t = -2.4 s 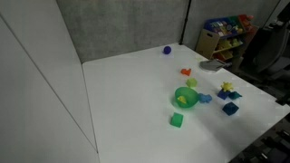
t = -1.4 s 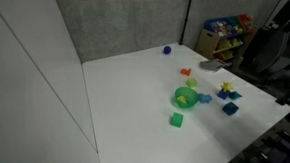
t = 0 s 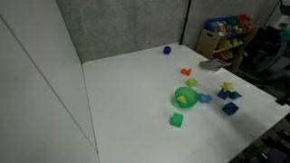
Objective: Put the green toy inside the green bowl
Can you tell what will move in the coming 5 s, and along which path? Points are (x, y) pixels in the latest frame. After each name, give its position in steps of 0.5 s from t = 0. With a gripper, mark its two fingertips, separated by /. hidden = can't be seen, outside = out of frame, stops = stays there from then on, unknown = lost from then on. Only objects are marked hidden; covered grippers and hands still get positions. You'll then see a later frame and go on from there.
gripper: (259, 63)/(244, 61) (256, 74)/(241, 70) (255, 75)/(240, 71) (256, 76)/(241, 70) (256, 84)/(241, 77) (254, 94)/(240, 87) (248, 99)/(234, 92) (239, 97)/(227, 90) (238, 95)/(226, 88) (239, 95)/(227, 89) (237, 94)/(229, 91)

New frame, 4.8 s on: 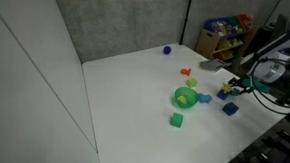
dark green toy: (234, 92) (232, 90) (225, 76) (218, 74) (211, 79) (205, 81) (199, 83) (195, 89) (192, 98) stops
gripper: (239, 95)/(228, 90) (235, 92)/(229, 89) (227, 77)/(222, 75) (220, 76)/(214, 74) (214, 84)/(208, 82) (208, 83)/(202, 82) (202, 85)/(195, 84) (203, 84)/(192, 83) (213, 77)/(199, 75) (227, 69)/(213, 67) (239, 58)/(225, 59)

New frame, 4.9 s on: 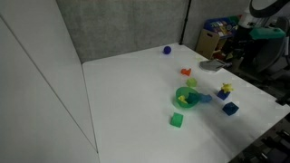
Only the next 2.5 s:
gripper: (238, 60)/(224, 61) (246, 50)/(233, 53) (259, 48)/(247, 52) (279, 45)/(267, 47) (287, 36)/(273, 37) outside/(277, 27)

